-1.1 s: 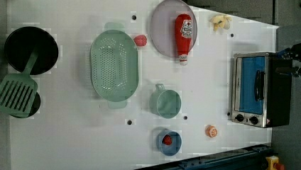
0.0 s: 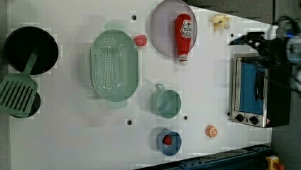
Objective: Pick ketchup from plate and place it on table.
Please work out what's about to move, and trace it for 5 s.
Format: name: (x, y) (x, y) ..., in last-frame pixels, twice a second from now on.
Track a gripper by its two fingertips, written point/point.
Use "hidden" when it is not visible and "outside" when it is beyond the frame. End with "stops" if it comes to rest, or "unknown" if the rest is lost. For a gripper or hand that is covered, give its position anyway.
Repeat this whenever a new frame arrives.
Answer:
red ketchup bottle: (184, 36) (184, 36) (184, 36) (184, 33) (184, 29) (188, 27) (208, 29) (215, 44) (215, 68) (213, 84) (205, 88)
black robot gripper: (228, 45)/(241, 61) (204, 44)/(215, 54) (181, 43)/(192, 48) (179, 40)/(188, 44) (177, 37)/(184, 40) (179, 35)/(185, 37) (200, 36)/(205, 38) (208, 50)/(213, 52) (209, 72)/(214, 74) (209, 85)/(216, 88) (210, 82)/(220, 89)

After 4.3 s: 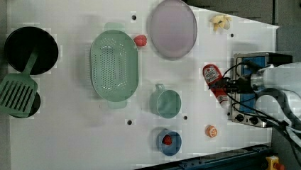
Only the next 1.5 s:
red ketchup bottle: (215, 83) (208, 87) (200, 90) (197, 92)
black robot gripper: (209, 86)/(214, 88) (209, 83)/(218, 89) (210, 80)/(223, 89) (237, 73)/(249, 88)

